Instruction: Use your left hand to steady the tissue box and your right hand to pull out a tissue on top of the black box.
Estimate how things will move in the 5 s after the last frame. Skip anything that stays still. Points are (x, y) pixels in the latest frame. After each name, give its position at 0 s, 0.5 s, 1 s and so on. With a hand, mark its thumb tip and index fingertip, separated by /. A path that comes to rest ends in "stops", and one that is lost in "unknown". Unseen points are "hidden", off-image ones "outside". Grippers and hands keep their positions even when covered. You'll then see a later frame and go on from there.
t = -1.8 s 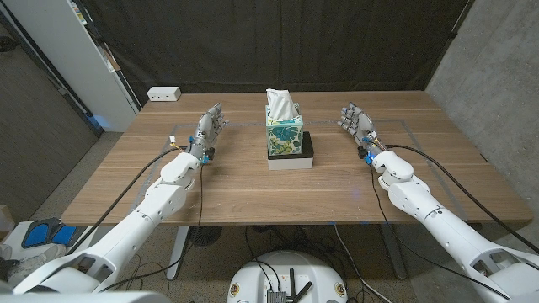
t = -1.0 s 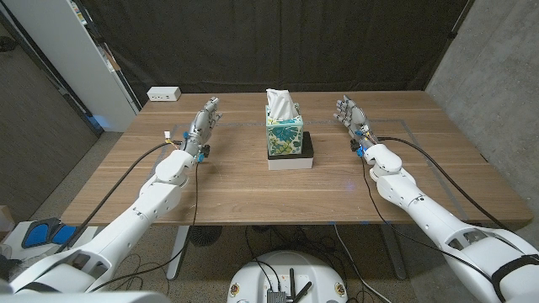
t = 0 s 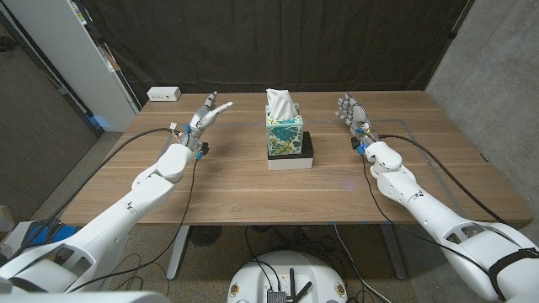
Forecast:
left robot hand: (232, 104)/(216, 92) (237, 106)/(219, 93) (238, 112)/(220, 98) (240, 117)/(222, 103) (241, 122)/(223, 106) (242, 127)/(224, 110) (243, 130)/(226, 112) (245, 133)/(228, 113) (249, 134)/(233, 112) (253, 136)/(240, 112) (259, 136)/(247, 111)

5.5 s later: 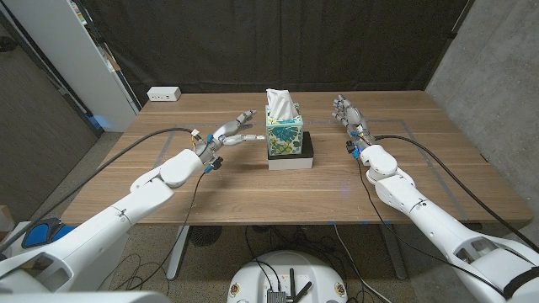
floral tissue box: (284, 130) (284, 130) (284, 130) (283, 130) (283, 130) (283, 129) (282, 124) (281, 120) stops
white tissue: (281, 104) (281, 104) (281, 104) (281, 104) (281, 104) (280, 103) (280, 98) (280, 92) (281, 88) stops
left robot hand: (265, 137)/(255, 111) (269, 136)/(262, 109) (273, 135)/(268, 107) (274, 134)/(268, 109) (274, 134)/(268, 110) (274, 132)/(268, 110) (274, 127)/(267, 105) (273, 122)/(266, 100) (273, 118)/(265, 97) stops

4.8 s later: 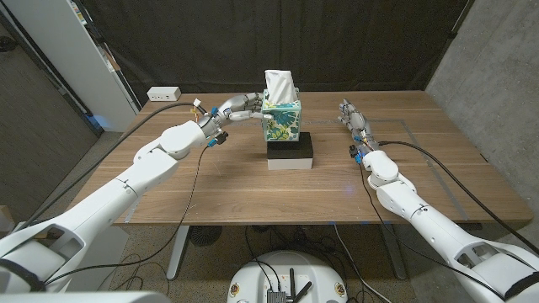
right robot hand: (339, 118)/(344, 99) (342, 121)/(348, 103) (345, 123)/(351, 105) (349, 125)/(355, 107) (352, 128)/(358, 109) (356, 129)/(362, 111) (358, 129)/(365, 111) (359, 127)/(366, 109) (360, 124)/(368, 105) (361, 116)/(369, 96) (361, 109)/(371, 89)

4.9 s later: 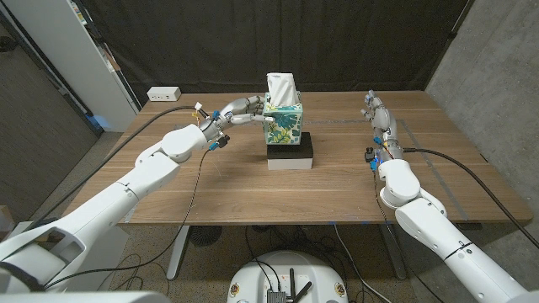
right robot hand: (361, 110)/(371, 91) (361, 104)/(370, 82) (361, 96)/(369, 75) (363, 91)/(368, 69) (363, 81)/(367, 63) (353, 64)/(362, 60) (340, 69)/(351, 59) (332, 74)/(345, 60) (327, 77)/(340, 61) (323, 78)/(336, 60) (313, 77)/(326, 57)

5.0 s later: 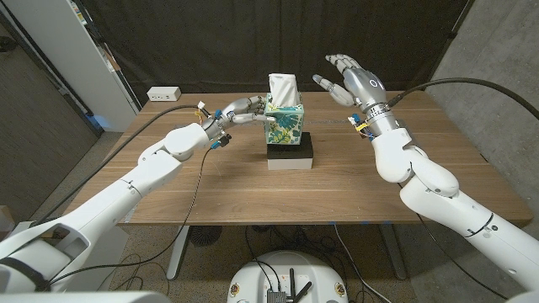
right robot hand: (313, 77)/(326, 57) (305, 77)/(316, 57) (298, 78)/(306, 57) (292, 79)/(298, 59) (286, 80)/(290, 60) (282, 81)/(285, 66) (281, 85)/(285, 73) (284, 88)/(288, 78) (289, 91)/(291, 83) stops

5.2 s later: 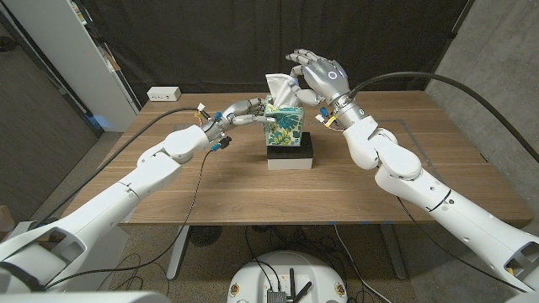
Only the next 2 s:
white tissue: (283, 90) (284, 88) (284, 85) (284, 81) (285, 78)
right robot hand: (291, 85)/(294, 81) (291, 79)/(294, 75) (289, 71)/(293, 67) (288, 64)/(292, 60) (286, 58)/(291, 54)

